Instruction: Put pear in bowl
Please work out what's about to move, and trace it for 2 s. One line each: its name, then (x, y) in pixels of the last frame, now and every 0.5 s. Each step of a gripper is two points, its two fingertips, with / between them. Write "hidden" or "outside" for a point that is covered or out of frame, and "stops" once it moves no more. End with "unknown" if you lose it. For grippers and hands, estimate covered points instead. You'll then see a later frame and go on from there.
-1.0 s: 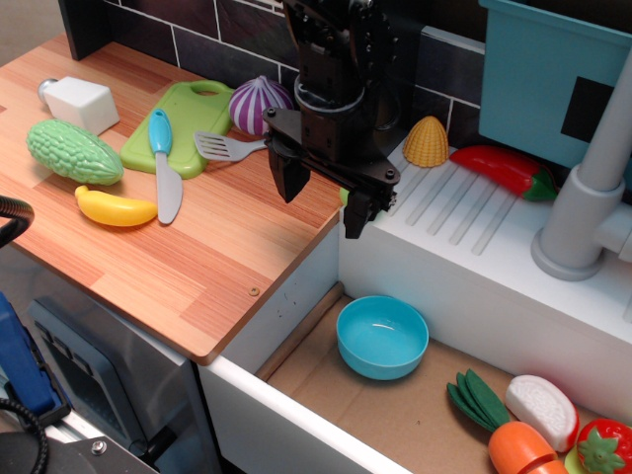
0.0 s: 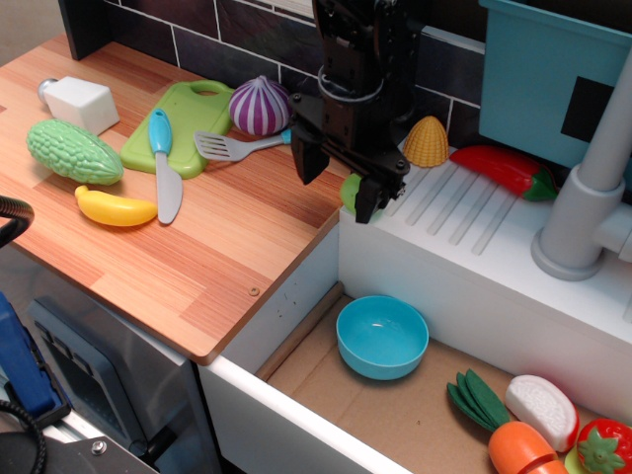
green toy pear: (362, 192) (362, 190) (357, 184) (373, 209) (392, 249)
black robot gripper: (306, 183)/(361, 222) (323, 187)/(374, 222) (331, 192)/(372, 217) (341, 221)/(391, 247) (356, 261)/(412, 287)

